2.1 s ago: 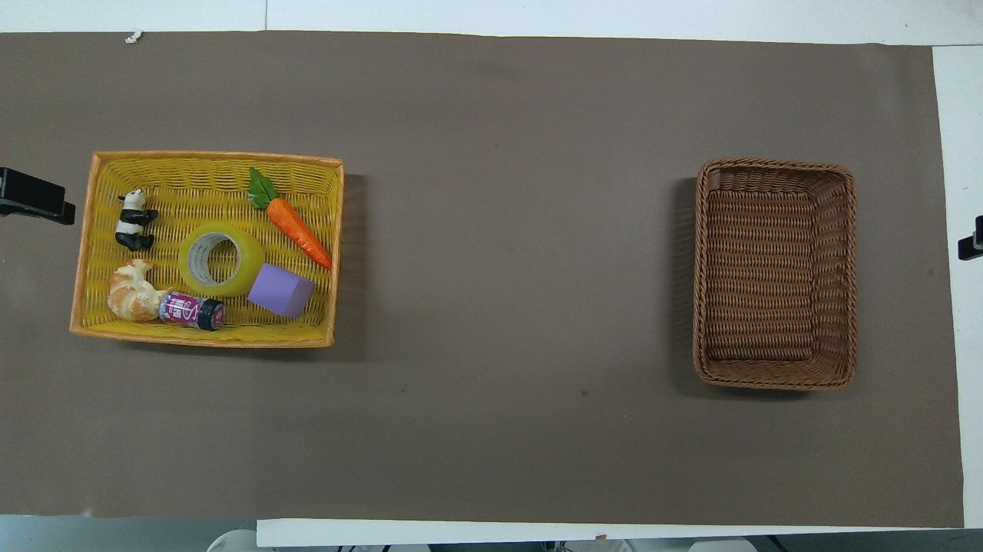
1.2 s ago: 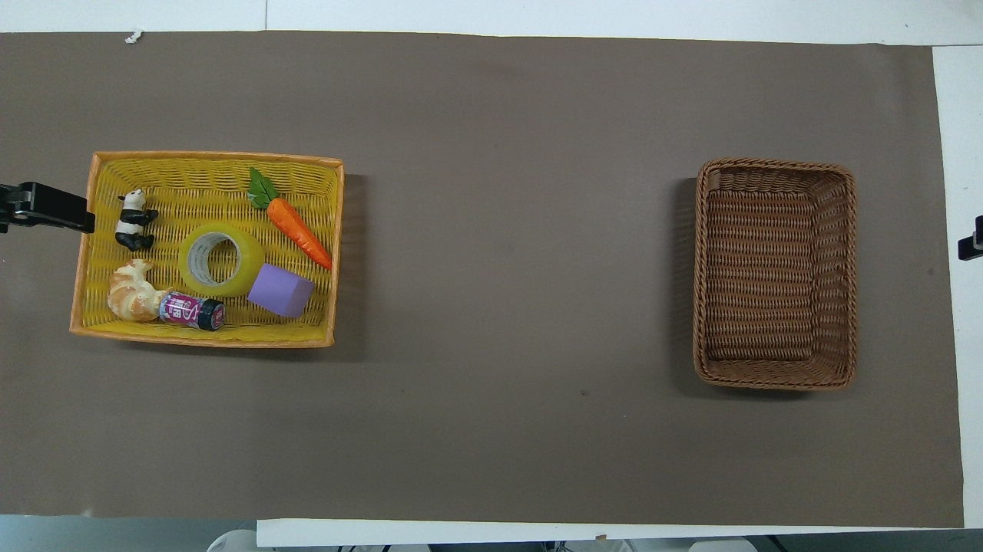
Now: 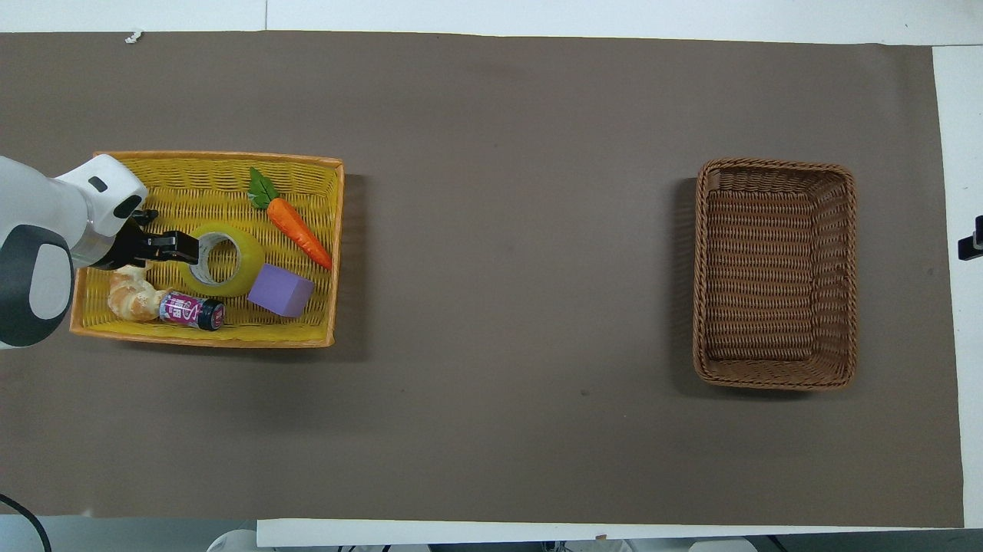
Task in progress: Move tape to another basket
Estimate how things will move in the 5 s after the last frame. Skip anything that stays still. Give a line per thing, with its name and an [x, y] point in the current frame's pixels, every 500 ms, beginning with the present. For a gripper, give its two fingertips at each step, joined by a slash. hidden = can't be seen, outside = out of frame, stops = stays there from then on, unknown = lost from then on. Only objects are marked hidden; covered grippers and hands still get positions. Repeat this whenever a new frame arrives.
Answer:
yellow tape roll: [221, 259] [221, 259] [221, 259] [221, 259] [221, 253] [214, 210] [336, 213] [448, 237] [488, 237] [506, 240] [507, 239]
robot's left gripper: [191, 256]/[141, 259] [193, 253]/[148, 259] [211, 256]/[169, 263] [215, 260]/[179, 266] [206, 260]/[193, 262] [176, 218]/[162, 220] [316, 223]/[302, 227] [433, 248]/[418, 252] [462, 239]/[447, 243] [482, 249]/[467, 253] [482, 249]/[467, 254]
robot's right gripper: outside/[962, 251] outside/[962, 251] outside/[962, 251] outside/[962, 251] outside/[962, 251] outside/[962, 251] outside/[958, 258] [971, 262]/[909, 248] [892, 257]/[857, 239] [787, 261]/[767, 247] [683, 259]/[660, 255]

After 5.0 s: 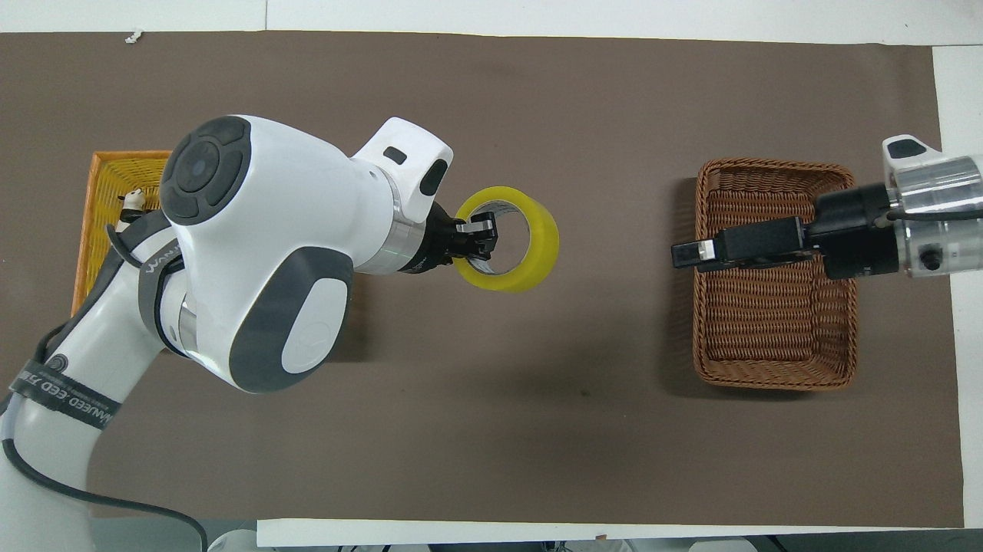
yellow tape roll: [507, 239] [512, 245] [515, 248] [515, 253] stops
robot's left gripper: [482, 249]/[467, 254] [491, 256]/[476, 260] [492, 257]/[477, 261] [492, 264]/[477, 268] [492, 269]/[477, 273] [492, 269]/[477, 273] [492, 269]/[477, 273] [491, 269]/[476, 272] [501, 265]/[463, 275] [477, 257]/[427, 271] [359, 201]/[285, 228]
robot's right gripper: [682, 259]/[659, 254] [606, 255]/[573, 252] [581, 260]/[547, 249] [574, 266]/[540, 248] [564, 267]/[531, 251] [562, 268]/[529, 252] [553, 266]/[530, 255] stops

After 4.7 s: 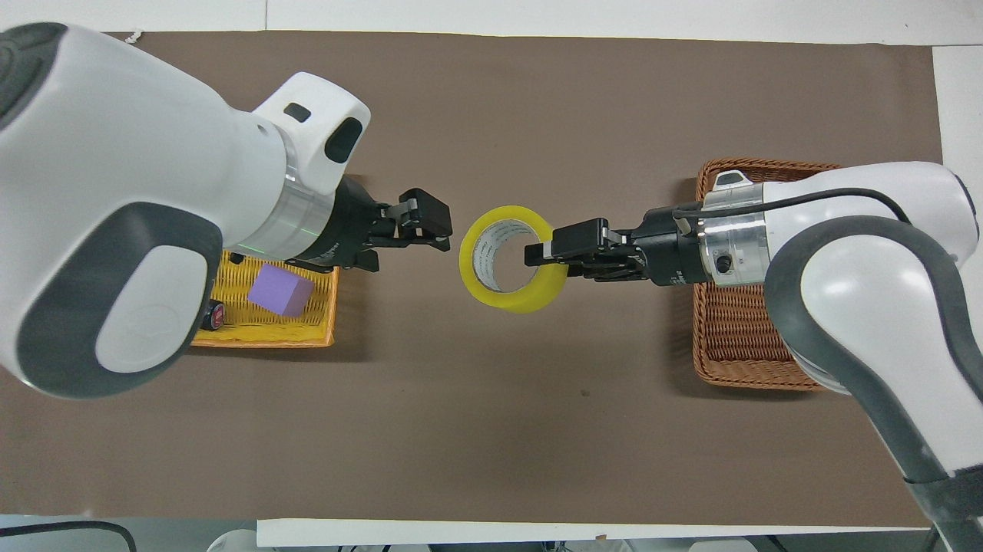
yellow tape roll: [513, 259] [525, 256] [674, 249] [754, 254] [756, 269] [763, 276] stops
robot's left gripper: [439, 239]/[375, 259] [258, 166]/[190, 197] [139, 161]/[66, 192] [110, 162]/[38, 196] [103, 172]/[30, 207] [84, 198]/[7, 225] [93, 228]/[16, 245] [98, 224]/[20, 236] [123, 200]/[51, 212] [88, 207]/[8, 219] [105, 218]/[17, 221]
robot's right gripper: [550, 266]/[530, 255] [560, 263]/[541, 252] [702, 249]/[689, 237] [786, 263]/[778, 252] [774, 276]/[763, 269] [808, 281]/[786, 276] [894, 245]/[852, 251] [967, 249]/[894, 244] outside/[954, 267] stops

